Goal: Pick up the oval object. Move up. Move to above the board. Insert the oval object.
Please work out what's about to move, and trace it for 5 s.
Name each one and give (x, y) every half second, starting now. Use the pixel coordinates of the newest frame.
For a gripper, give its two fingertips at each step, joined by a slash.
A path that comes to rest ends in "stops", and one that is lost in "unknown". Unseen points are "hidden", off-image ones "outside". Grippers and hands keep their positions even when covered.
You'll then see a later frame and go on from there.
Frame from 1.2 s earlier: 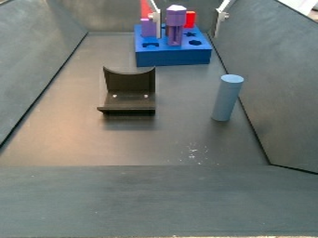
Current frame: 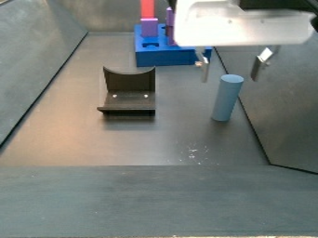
blue-gray oval peg: (227, 98) (227, 98) (230, 98) (234, 98) (236, 93) (239, 88) (240, 78) (239, 59) (239, 37) (240, 20) (241, 5)
gripper: (207, 80)/(250, 79) (218, 87)/(258, 88) (214, 97)/(253, 99) (224, 99)/(242, 99) (226, 99)/(243, 99) (228, 97)/(246, 97) (231, 81)/(250, 82) (228, 61)/(247, 62) (227, 37)/(247, 39) (231, 6)/(253, 7) outside

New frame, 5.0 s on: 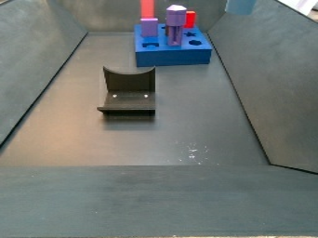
blue-gray oval peg: (241, 5) hidden hidden hidden hidden hidden (171, 5) (172, 7) (172, 10) (171, 13) (170, 15)
gripper: outside outside outside outside outside outside outside outside (166, 6)/(177, 6) (165, 10)/(175, 10) (164, 13)/(174, 13)

